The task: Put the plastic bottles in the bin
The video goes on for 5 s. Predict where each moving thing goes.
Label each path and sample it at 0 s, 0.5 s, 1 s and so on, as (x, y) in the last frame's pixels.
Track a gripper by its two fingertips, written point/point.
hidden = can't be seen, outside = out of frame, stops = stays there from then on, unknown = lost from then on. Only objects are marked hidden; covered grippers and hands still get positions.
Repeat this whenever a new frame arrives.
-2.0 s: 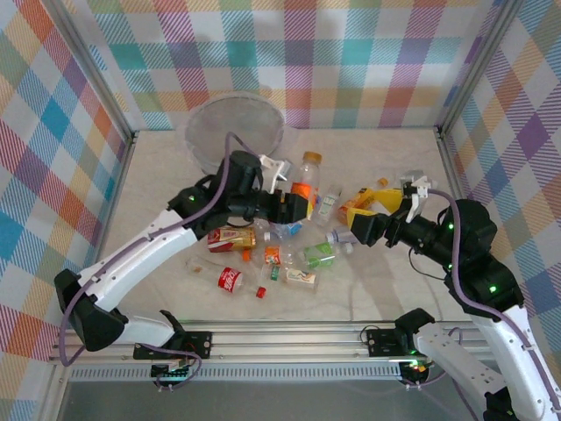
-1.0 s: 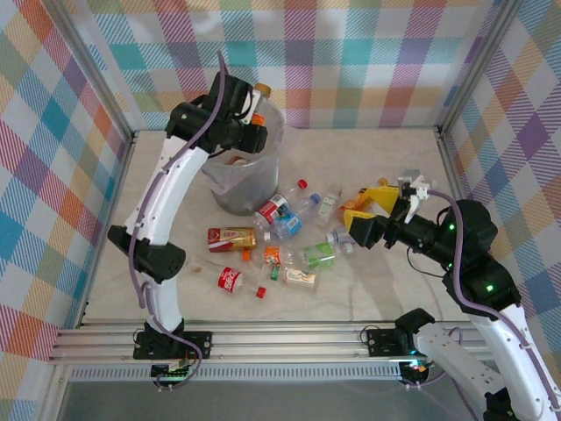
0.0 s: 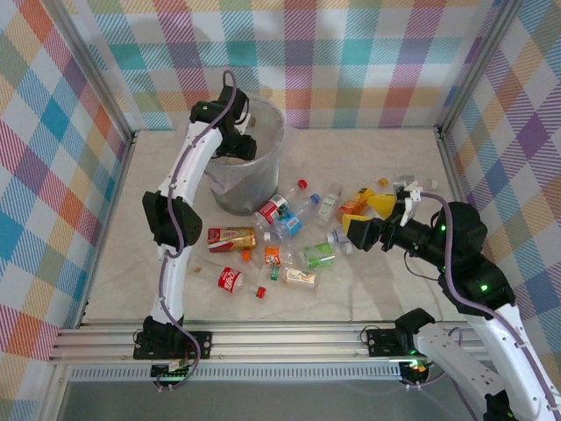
orange-label bottle with gold cap: (240, 146) (238, 152) (236, 157) (235, 162) hidden hidden hidden hidden hidden hidden hidden
robot's left gripper: (231, 153)/(247, 156) (235, 167)/(251, 169) (233, 169)/(255, 172) (229, 151)/(254, 154) (207, 145)/(240, 147) (228, 182)/(252, 189) (237, 223)/(249, 237) (241, 230)/(254, 243) stops
robot's right gripper: (344, 216)/(366, 200) (346, 218)/(369, 202) (345, 218)/(368, 203) (344, 218)/(367, 205) (345, 222)/(369, 211) (343, 226)/(369, 221) (351, 218)/(381, 227) (355, 221)/(380, 237) (372, 219)/(383, 237) (368, 218)/(375, 236) (372, 219)/(377, 234)

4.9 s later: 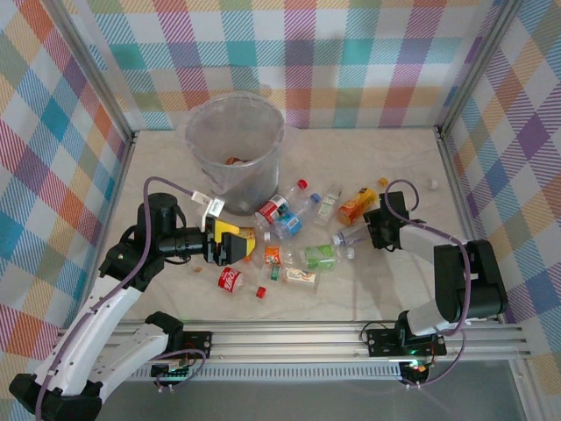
clear bottle with lavender label: (358, 232) (370, 220) (353, 210) (329, 221) (326, 221) (323, 220) (320, 220) (300, 192) (271, 151) (257, 134) (255, 133)
robot's left gripper: (239, 231)/(254, 243) (243, 231)/(258, 242) (260, 236)/(278, 246) (287, 229)/(306, 239) (312, 225)/(329, 233) (326, 228)/(336, 233) (320, 227)/(329, 232) (294, 204)/(306, 209) (265, 162)/(280, 167) (246, 132)/(262, 137) (242, 126)/(258, 131)
robot's right gripper: (370, 219)/(375, 234) (385, 200)/(393, 214) (352, 190)/(365, 197) (323, 202)/(337, 205) (317, 202)/(329, 203) (318, 203)/(330, 204) (319, 204)/(337, 204) (326, 222)/(344, 210) (324, 224)/(342, 204) (333, 224)/(356, 198) (335, 224)/(359, 198)

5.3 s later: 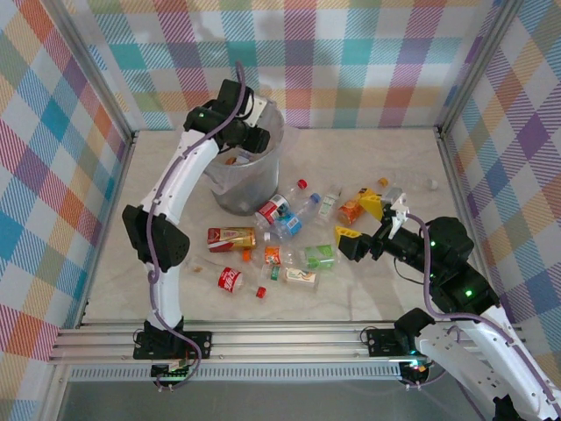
clear bottle with lavender label: (253, 132) (251, 145) (248, 158) hidden hidden hidden hidden hidden hidden hidden hidden
robot's left gripper: (246, 134)/(261, 140) (247, 147)/(261, 153) (246, 160)/(262, 166) (242, 161)/(262, 168) (234, 143)/(260, 150) (233, 141)/(261, 147) (269, 185)/(287, 200) (281, 202)/(297, 219) (282, 203)/(299, 222) stops
robot's right gripper: (335, 226)/(358, 202) (334, 229)/(357, 204) (335, 229)/(358, 205) (335, 228)/(358, 205) (334, 215)/(361, 200) (336, 204)/(367, 195) (361, 179)/(392, 185) (395, 168)/(414, 192) (408, 165)/(414, 194) (406, 164)/(407, 190) (407, 170)/(406, 192)

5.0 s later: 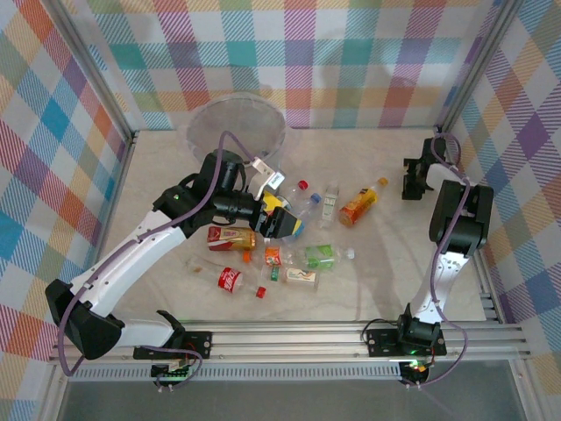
clear unlabeled bottle with white cap: (409, 180) (409, 180) (409, 180) (409, 180) (407, 177) (404, 166) (392, 168) (358, 185) (333, 204) (321, 190) (310, 176)
robot's left gripper: (282, 206)/(299, 224) (283, 207)/(300, 224) (284, 208)/(301, 226) (285, 209)/(302, 226) (284, 211)/(301, 228) (285, 212)/(302, 229) (286, 214)/(304, 230) (294, 214)/(312, 223) (321, 218)/(336, 229) (331, 223)/(340, 229) (326, 214)/(336, 220)
robot's right gripper: (407, 170)/(406, 192) (410, 170)/(407, 192) (424, 172)/(421, 193) (421, 172)/(419, 191) (419, 170)/(417, 186) (423, 155)/(421, 171) (406, 150)/(409, 164) (358, 165)/(369, 172) (330, 188)/(340, 189) (327, 192)/(338, 192) (331, 198)/(350, 192)

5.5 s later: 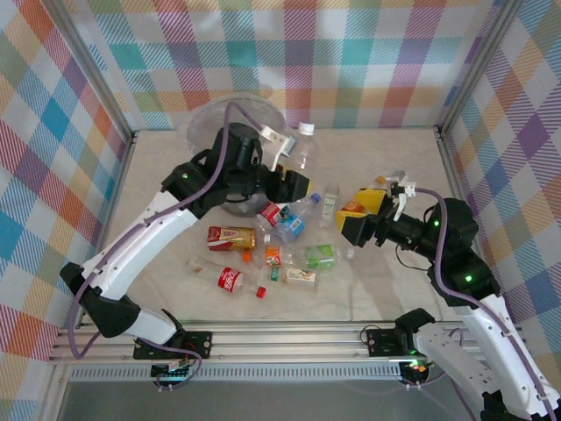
clear unlabeled bottle with white cap: (298, 162) (260, 132) (242, 127) (236, 139) (234, 155) (234, 162) stops
robot's left gripper: (294, 176)/(308, 183) (249, 138)/(267, 144) (229, 133)/(247, 138) (226, 150)/(243, 156) (222, 161)/(240, 167) (217, 162)/(241, 168) (215, 142)/(246, 146) (224, 175)/(250, 183) (236, 216)/(249, 232) stops
robot's right gripper: (337, 213)/(355, 196) (315, 227)/(335, 203) (287, 236)/(312, 207) (289, 234)/(316, 205) (292, 234)/(319, 206) (294, 232)/(322, 206) (302, 236)/(330, 211) (298, 257)/(319, 234) (296, 278)/(313, 258) (304, 282)/(318, 264) (302, 284)/(314, 265)

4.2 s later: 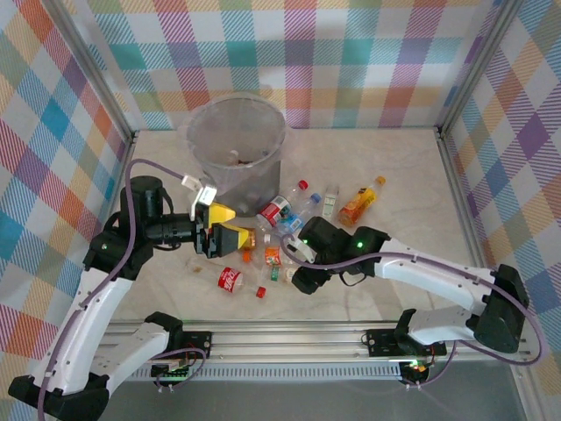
cream-label bottle with green neck band: (292, 276) (292, 276) (292, 276) (292, 277) (293, 279) (293, 281) (293, 282) (287, 271) (278, 246) (272, 233) (270, 232)
robot's left gripper: (235, 215)/(248, 233) (236, 219)/(249, 237) (232, 218)/(248, 236) (232, 217)/(248, 234) (232, 218)/(249, 234) (232, 218)/(249, 234) (232, 217)/(249, 233) (231, 213)/(248, 226) (240, 212)/(253, 220) (257, 208)/(266, 214) (267, 207)/(272, 211)
robot's right gripper: (299, 280)/(316, 260) (301, 281)/(315, 263) (302, 285)/(314, 267) (302, 287)/(313, 268) (303, 291)/(315, 271) (302, 300)/(313, 278) (304, 298)/(313, 281) (295, 291)/(304, 277) (287, 263)/(295, 255) (281, 256)/(282, 250) (280, 257)/(280, 252)

